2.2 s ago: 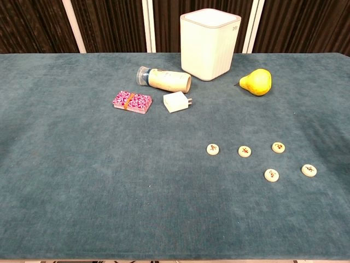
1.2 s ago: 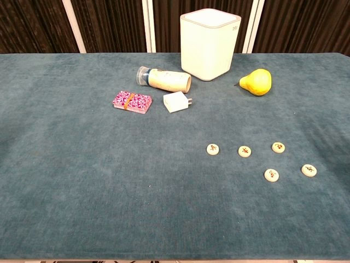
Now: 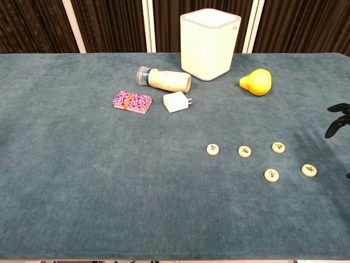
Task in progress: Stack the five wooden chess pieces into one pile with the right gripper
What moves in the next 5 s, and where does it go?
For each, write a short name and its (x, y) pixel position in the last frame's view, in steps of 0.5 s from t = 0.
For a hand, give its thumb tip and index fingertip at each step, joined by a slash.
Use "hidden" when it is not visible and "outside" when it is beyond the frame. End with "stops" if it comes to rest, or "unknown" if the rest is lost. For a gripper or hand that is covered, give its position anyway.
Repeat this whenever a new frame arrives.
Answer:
wooden chess piece with black character: (309, 170) (309, 170) (309, 170) (309, 170) (307, 171) (301, 166) (278, 154) (253, 145) (244, 149) stops
right robot hand: (347, 176)/(326, 137) (326, 175)/(314, 152) (319, 177)/(310, 159) (316, 179)/(310, 164) (311, 177)/(306, 165) (306, 172)/(300, 160) (282, 160)/(277, 148) (257, 150)/(252, 139) (248, 154)/(243, 143) stops

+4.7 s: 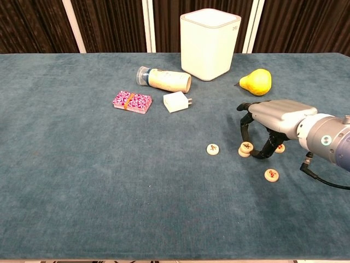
wooden chess piece with red character: (213, 150) (213, 150) (213, 150) (213, 150) (213, 150) (213, 150) (213, 150) (213, 150) (211, 149) (220, 138) (241, 138)
right robot hand: (251, 152)/(246, 141) (250, 155)/(244, 143) (248, 155)/(240, 141) (238, 155)/(228, 140) (226, 159)/(217, 144) (218, 158)/(211, 144) (213, 158)/(207, 145) (214, 156)/(210, 144) (213, 155)/(208, 144) (223, 144)/(218, 132) (243, 145)/(237, 132)

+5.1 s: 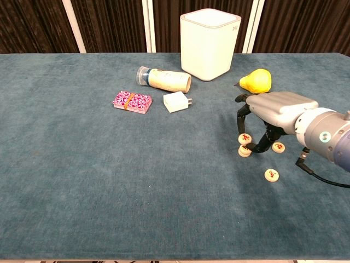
wooden chess piece with red character: (245, 139) (248, 145) stops
right robot hand: (247, 146)/(242, 133) (250, 151)/(245, 140) (250, 152)/(244, 141) (249, 151)/(242, 140) (250, 151)/(243, 139) (266, 149)/(256, 134) (289, 152)/(276, 133) (291, 144)/(280, 127) (286, 152)/(277, 138) (282, 152)/(275, 141) (280, 153)/(275, 143)

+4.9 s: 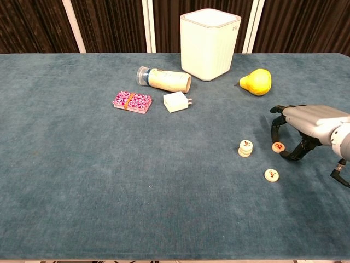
wooden chess piece with red character: (278, 147) (278, 148) (267, 141) (254, 139) (248, 140) (250, 141) (249, 142) stops
right robot hand: (281, 153)/(275, 142) (279, 153)/(275, 143) (269, 146)/(263, 135) (256, 145)/(249, 133) (250, 145)/(244, 135) (252, 146)/(246, 136) (250, 147)/(244, 137) stops

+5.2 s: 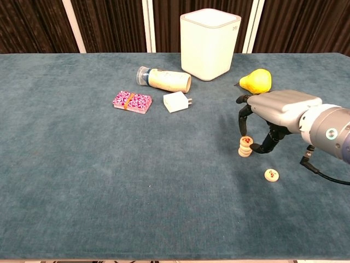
wooden chess piece with red character: (271, 175) (271, 175) (271, 175) (271, 175) (271, 175) (271, 175) (271, 176) (272, 176) (272, 176) (269, 161) (260, 133)
right robot hand: (251, 146)/(243, 135) (256, 145)/(246, 132) (276, 152)/(259, 128) (283, 178)/(267, 151) (282, 181)/(270, 160) (279, 184)/(269, 165) (277, 184)/(271, 168) (276, 184)/(270, 170) (275, 184)/(270, 169) (272, 169)/(267, 155) (263, 140)/(258, 127)

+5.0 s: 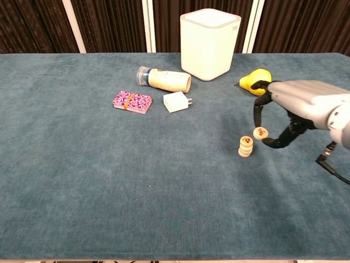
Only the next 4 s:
wooden chess piece with red character: (260, 133) (240, 135) (243, 134) (246, 135) (249, 136) stops
right robot hand: (263, 140)/(258, 127) (242, 142)/(237, 129) (246, 141)/(240, 128) (248, 141)/(243, 129) (252, 142)/(246, 130) (252, 143)/(246, 131) (252, 144)/(245, 131) (266, 118)/(250, 81) outside

